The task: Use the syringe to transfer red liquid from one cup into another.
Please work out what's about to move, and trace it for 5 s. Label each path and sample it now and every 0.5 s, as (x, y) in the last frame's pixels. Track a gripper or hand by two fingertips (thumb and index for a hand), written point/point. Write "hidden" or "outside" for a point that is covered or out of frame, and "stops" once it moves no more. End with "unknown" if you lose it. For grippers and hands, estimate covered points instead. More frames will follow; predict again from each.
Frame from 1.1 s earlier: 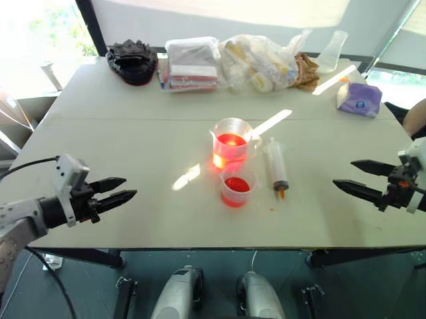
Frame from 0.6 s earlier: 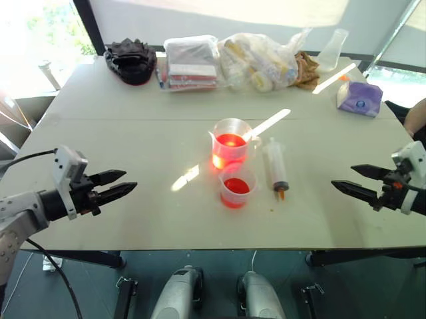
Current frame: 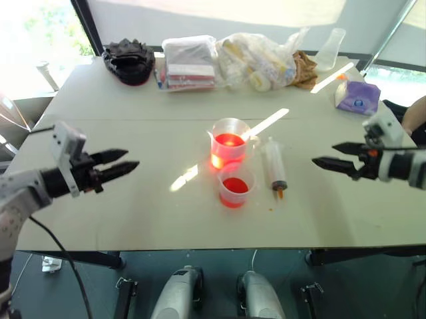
clear plastic syringe with orange tip: (276, 167) (272, 165) (272, 165) (272, 162) (266, 135) (230, 71) (223, 88) (221, 100) (224, 107) (229, 107) (227, 104)
left gripper: (128, 151)/(140, 162) (142, 123)/(148, 139) (150, 132)/(157, 148) (145, 133)/(155, 149) (144, 118)/(154, 134) (155, 59)/(165, 78) (198, 43)/(205, 63) (221, 44)/(226, 60) (227, 65)/(230, 70) (233, 64)/(236, 69) (229, 52)/(232, 64)
right gripper: (311, 160)/(331, 147) (274, 137)/(279, 131) (258, 151)/(265, 138) (258, 157)/(268, 144) (252, 130)/(265, 119) (216, 70)/(237, 59) (210, 85)/(230, 76) (208, 95)/(229, 87) (211, 103)/(231, 96) (217, 103)/(235, 96) (215, 105)/(233, 98)
human hand: outside outside outside (401, 133)/(398, 138) (408, 133)/(404, 140) (412, 131)/(407, 140) stops

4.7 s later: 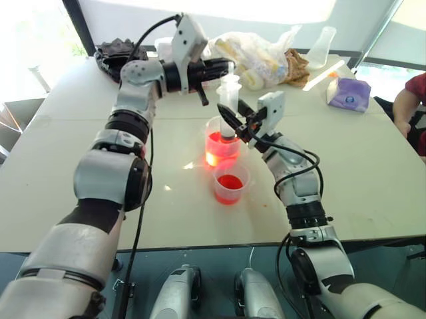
clear plastic syringe with orange tip: (229, 106) (226, 102) (233, 83) (248, 71) (251, 94) (245, 115) (243, 123) (239, 132) (237, 139) (261, 98) (290, 108)
left gripper: (233, 62)/(236, 67) (226, 46)/(229, 61) (183, 75)/(191, 95) (158, 88)/(172, 108) (189, 52)/(202, 77) (232, 31)/(241, 61) (253, 49)/(257, 71) (254, 80)/(255, 86) (251, 94)/(253, 99) (239, 68)/(245, 94) (173, 90)/(185, 112)
right gripper: (217, 104)/(235, 98) (214, 105)/(232, 98) (220, 86)/(241, 78) (232, 74)/(257, 67) (234, 96)/(260, 90) (230, 116)/(254, 110) (228, 122)/(252, 116) (224, 131)/(247, 123) (223, 136)/(245, 126) (245, 98)/(271, 88) (277, 102)/(290, 98)

